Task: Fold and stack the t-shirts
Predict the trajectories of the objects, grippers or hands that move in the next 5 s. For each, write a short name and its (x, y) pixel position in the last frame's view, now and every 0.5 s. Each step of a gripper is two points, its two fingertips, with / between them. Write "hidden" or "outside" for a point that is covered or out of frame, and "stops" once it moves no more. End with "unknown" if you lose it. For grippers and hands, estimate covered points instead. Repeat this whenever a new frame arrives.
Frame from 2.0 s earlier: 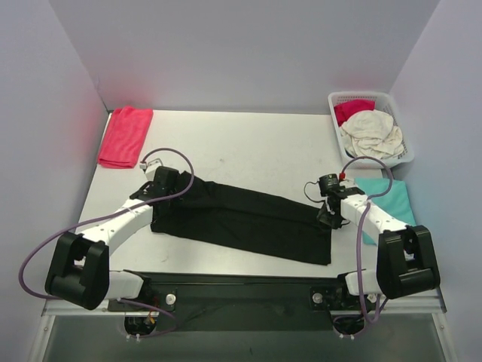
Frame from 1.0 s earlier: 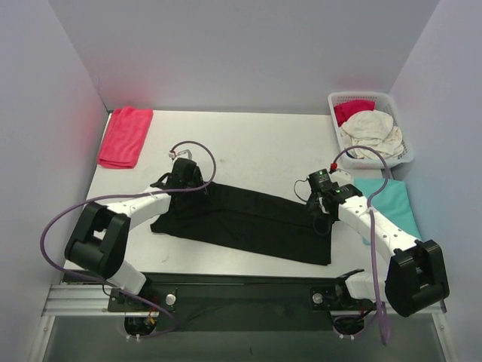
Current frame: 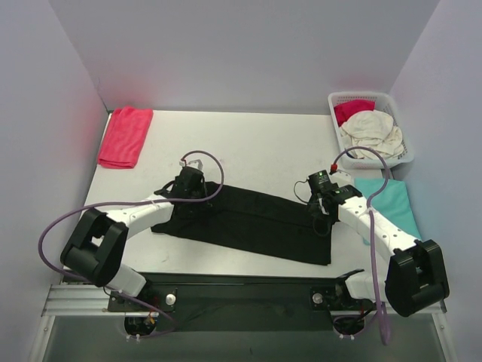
black t-shirt: (243, 219) (244, 221) (245, 223) (245, 224) (255, 209) (266, 188) (271, 184) stops
left gripper: (202, 204)/(194, 205) (198, 210)/(192, 211) (195, 215)/(190, 217) (201, 205)/(197, 206) (217, 163)/(213, 165) (231, 126)/(228, 128) (236, 123)/(235, 126) (225, 110)/(234, 125) (258, 172)/(256, 188) (252, 205)/(249, 220) (262, 203)/(258, 216)
right gripper: (312, 210)/(322, 217) (311, 210)/(322, 217) (310, 210)/(320, 217) (304, 209)/(314, 215) (303, 207)/(313, 213) (301, 205)/(310, 211) (300, 202)/(310, 209) (300, 203)/(310, 210) (301, 204)/(312, 212) (303, 206)/(313, 214) (302, 211)/(312, 219)

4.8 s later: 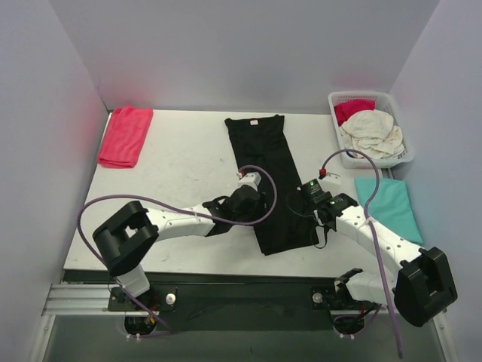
black t-shirt: (271, 184) (266, 186) (260, 188) (258, 189) (258, 189) (258, 189) (258, 189) (256, 192) (257, 193) (258, 193) (258, 187)
left gripper: (264, 201)/(261, 214) (257, 208)/(252, 220) (245, 210)/(239, 221) (233, 226)/(228, 236) (227, 240)/(224, 249) (226, 242)/(224, 252) (225, 244)/(223, 254) (224, 251)/(222, 257) (224, 252)/(222, 256) (223, 251)/(222, 255) (227, 236)/(226, 240)
right gripper: (303, 206)/(313, 214) (301, 221)/(309, 229) (288, 233)/(295, 241) (273, 240)/(281, 249) (268, 244)/(277, 253) (269, 245)/(277, 254) (270, 246)/(278, 255) (271, 253)/(276, 258) (272, 256)/(276, 260) (271, 255)/(275, 258) (272, 241)/(275, 244)

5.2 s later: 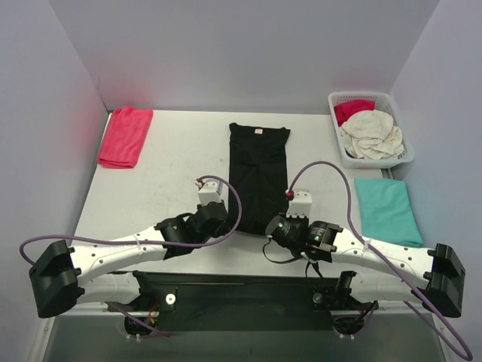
black t-shirt: (258, 182) (259, 173) (260, 168) (261, 166) (261, 166) (261, 166) (261, 166) (261, 166) (259, 162) stops
left gripper: (231, 222)/(230, 226) (239, 192)/(236, 195) (241, 161)/(238, 163) (238, 147)/(234, 150) (237, 138)/(230, 144) (240, 153)/(231, 157) (241, 164)/(233, 167) (244, 160)/(236, 163) (243, 149)/(236, 152) (240, 140)/(234, 143) (236, 132)/(231, 136)
right gripper: (273, 230)/(276, 233) (279, 198)/(283, 200) (281, 167)/(285, 169) (283, 152)/(287, 154) (287, 137)/(294, 141) (280, 159)/(288, 162) (279, 163)/(286, 166) (277, 163)/(285, 166) (277, 152)/(284, 155) (280, 143)/(287, 147) (284, 136)/(290, 140)

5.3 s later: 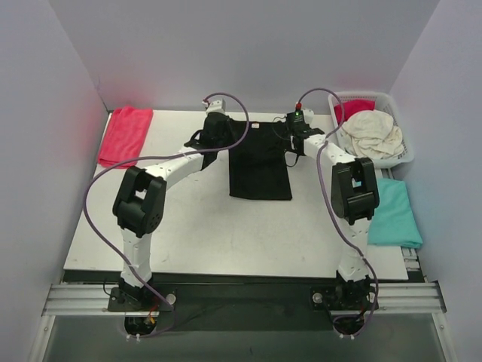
left gripper: (233, 127)/(229, 131) (241, 144)/(235, 147) (246, 149)/(238, 152) (237, 147)/(234, 156) (226, 144)/(228, 160) (216, 143)/(224, 165) (214, 152)/(226, 172) (211, 160)/(228, 178) (214, 165)/(229, 186) (217, 170)/(229, 192) (219, 173)/(229, 195)
right gripper: (287, 131)/(293, 135) (289, 126)/(287, 146) (290, 126)/(285, 151) (289, 139)/(287, 163) (288, 154)/(289, 179) (287, 168)/(290, 192) (287, 170)/(288, 194) stops

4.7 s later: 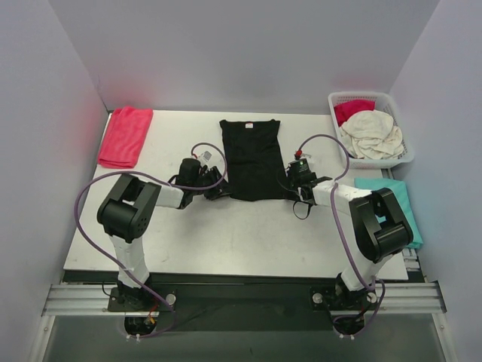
black t-shirt: (255, 161) (254, 161) (254, 161) (253, 160) (256, 165) (254, 188) (249, 199) (247, 206) (248, 205) (248, 203) (247, 201)
left gripper: (218, 170)/(230, 193) (219, 174)/(228, 196) (220, 177)/(226, 199) (223, 186)/(226, 198) (221, 196)/(223, 201) (211, 216)/(212, 221) (209, 225)/(210, 229) (208, 231)/(208, 236) (205, 215)/(206, 219) (215, 195)/(214, 199) (226, 175)/(224, 178)
right gripper: (288, 171)/(287, 195) (288, 172)/(287, 196) (288, 173)/(287, 196) (287, 183)/(286, 196) (283, 201)/(284, 206) (275, 227)/(277, 231) (281, 240)/(284, 244) (282, 236)/(285, 240) (285, 219)/(288, 222) (280, 201)/(283, 204) (275, 183)/(278, 185)

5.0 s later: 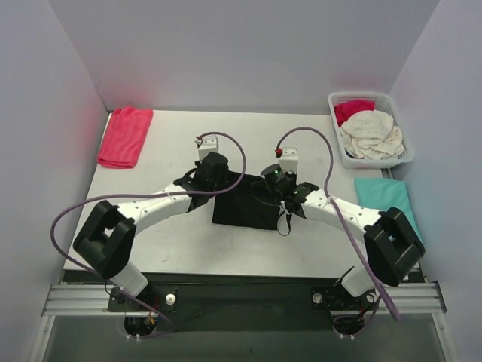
black t-shirt: (247, 201) (249, 191) (249, 190) (249, 190) (249, 189) (248, 184) (248, 186) (248, 186) (246, 186) (243, 186) (248, 190)
left gripper: (227, 173)/(224, 176) (232, 156)/(227, 161) (235, 136)/(228, 152) (226, 139)/(228, 160) (229, 153)/(226, 165) (229, 157)/(224, 163) (225, 151)/(223, 164) (210, 148)/(219, 166) (205, 151)/(215, 170) (202, 153)/(213, 173) (202, 153)/(216, 175)
right gripper: (274, 182)/(278, 184) (273, 170)/(278, 172) (276, 169)/(291, 167) (281, 171)/(305, 159) (270, 172)/(285, 170) (275, 166)/(286, 167) (278, 165)/(289, 170) (282, 167)/(283, 190) (281, 171)/(279, 190) (277, 176)/(272, 187) (280, 186)/(279, 191)

